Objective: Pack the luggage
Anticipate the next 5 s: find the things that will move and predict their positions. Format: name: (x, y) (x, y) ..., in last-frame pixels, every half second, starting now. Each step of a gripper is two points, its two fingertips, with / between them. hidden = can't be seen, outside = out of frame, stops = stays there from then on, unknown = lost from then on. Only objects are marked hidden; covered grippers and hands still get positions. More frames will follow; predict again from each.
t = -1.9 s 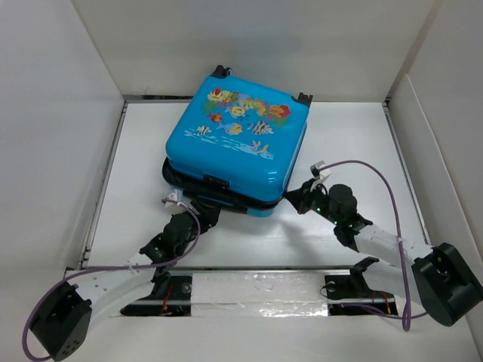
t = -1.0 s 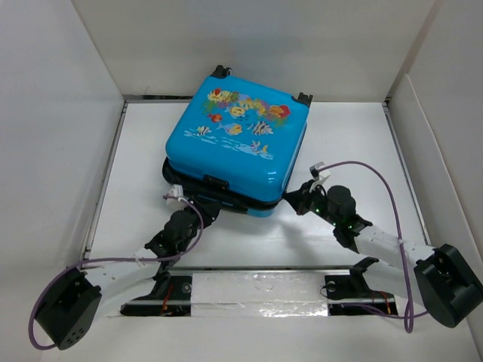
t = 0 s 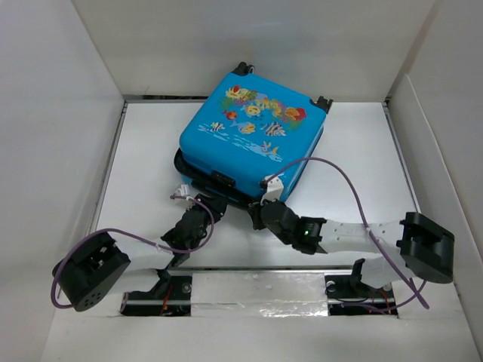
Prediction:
blue suitcase with fish print: (252, 137) (255, 135) (262, 136) (261, 139) (260, 142) (260, 142) (260, 139) (265, 138) (269, 139) stops
robot's left gripper: (224, 199)/(227, 197) (232, 201)/(235, 199) (254, 205)/(257, 203) (229, 205)/(247, 205) (203, 173)/(205, 172) (162, 145)/(168, 135) (186, 155)/(193, 146) (211, 172)/(219, 165) (224, 165)/(240, 160) (208, 173)/(213, 170) (200, 160)/(212, 151)
robot's right gripper: (247, 210)/(247, 210) (238, 201)/(238, 201) (248, 200)/(248, 200) (231, 199)/(245, 191) (275, 177)/(275, 177) (345, 146)/(345, 146) (319, 150)/(319, 150) (319, 118)/(319, 118) (318, 95)/(338, 96) (298, 166)/(298, 166) (284, 189)/(292, 186)

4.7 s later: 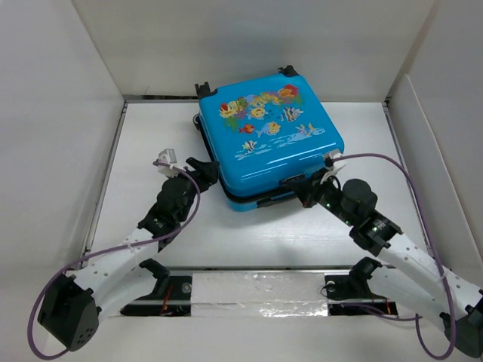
robot's left gripper: (203, 169)/(217, 162) (185, 138)/(196, 125) (179, 99)/(192, 83) (194, 110)/(199, 93) (196, 95)/(195, 80) (202, 94)/(204, 77) (209, 90)/(210, 76) (205, 91)/(205, 81) (206, 74)/(206, 62) (200, 83)/(201, 69) (194, 99)/(196, 86)
robot's right gripper: (290, 180)/(290, 180) (282, 191)/(292, 187) (280, 196)/(292, 190) (275, 201)/(287, 194) (272, 204)/(284, 197) (274, 204)/(286, 196) (274, 204)/(285, 197) (283, 201)/(293, 196) (284, 203)/(296, 199) (293, 204)/(296, 203) (292, 192)/(301, 190)

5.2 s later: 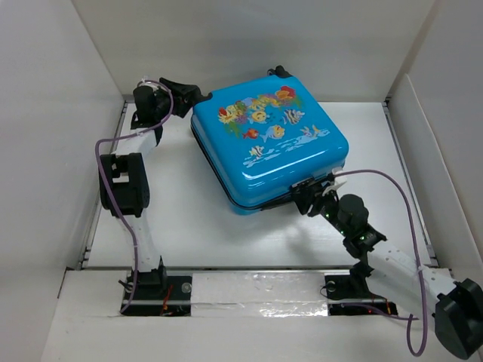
blue suitcase with fish print: (269, 141) (269, 140) (268, 141) (266, 139) (262, 139) (254, 142) (257, 139) stops
robot's left gripper: (194, 99)/(195, 86) (195, 95)/(197, 82) (195, 98)/(197, 86) (192, 107)/(194, 94) (185, 113)/(187, 100) (173, 116)/(175, 102) (154, 89)/(167, 69) (216, 156)/(217, 156) (215, 201)/(216, 201) (237, 207)/(238, 207) (239, 201)/(241, 201)
robot's right gripper: (291, 194)/(300, 191) (287, 200)/(295, 196) (289, 198)/(289, 198) (268, 212)/(268, 212) (300, 179)/(300, 179) (273, 206)/(273, 206) (304, 169)/(304, 169) (304, 174)/(306, 174) (303, 183)/(307, 182) (298, 185)/(305, 184) (296, 180)/(303, 178)

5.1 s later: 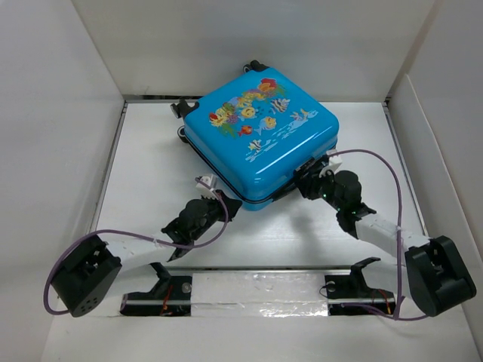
robot's left gripper: (239, 201)/(241, 201) (242, 200)/(243, 201) (254, 205)/(256, 205) (258, 204)/(260, 204) (252, 199)/(260, 200) (205, 184)/(220, 181) (164, 122)/(172, 103) (177, 116)/(177, 98) (191, 102)/(189, 88) (186, 106)/(185, 99) (180, 132)/(177, 126)
robot's right gripper: (296, 180)/(302, 178) (297, 180)/(299, 179) (287, 191)/(287, 191) (265, 207)/(265, 207) (253, 204)/(253, 204) (256, 207)/(256, 207) (252, 209)/(252, 209) (249, 219)/(262, 209) (279, 204)/(282, 203) (295, 179)/(299, 179) (316, 149)/(323, 150)

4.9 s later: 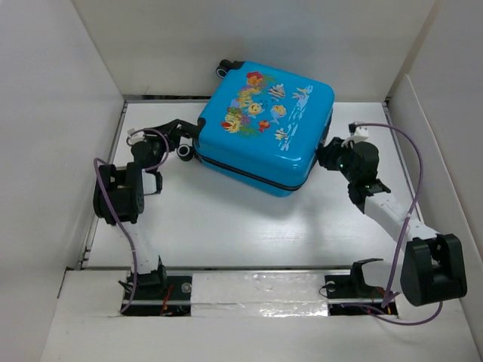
robot's left gripper: (182, 127)/(179, 121) (168, 123)/(167, 121) (168, 127)/(173, 111) (178, 148)/(186, 128) (187, 150)/(195, 131) (191, 143)/(196, 127) (185, 129)/(191, 116) (185, 134)/(190, 120) (183, 133)/(188, 119) (184, 136)/(188, 123) (185, 138)/(189, 124)
robot's right gripper: (315, 150)/(321, 150) (322, 174)/(322, 174) (315, 185)/(322, 184) (313, 188)/(320, 186) (312, 189)/(319, 187) (312, 189)/(319, 187) (315, 189)/(315, 189) (304, 188)/(310, 186) (301, 178)/(309, 174) (303, 178)/(308, 176) (304, 182)/(309, 179)

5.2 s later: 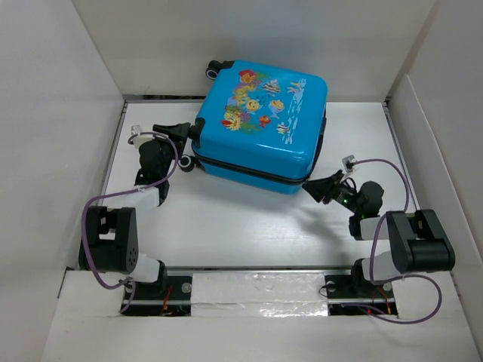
robot's left gripper: (185, 138)/(189, 124) (186, 138)/(189, 124) (186, 139)/(190, 125) (187, 142)/(190, 128) (177, 136)/(182, 126) (252, 187)/(254, 187) (265, 179)/(267, 179) (270, 179)/(272, 179) (238, 175)/(258, 175) (159, 138)/(167, 116) (181, 137)/(181, 117)
robot's right gripper: (303, 184)/(306, 181) (304, 180)/(309, 178) (306, 178)/(306, 178) (304, 181)/(304, 181) (306, 181)/(306, 181) (305, 185)/(305, 185) (296, 192)/(296, 192) (281, 191)/(281, 191) (274, 188)/(274, 188) stops

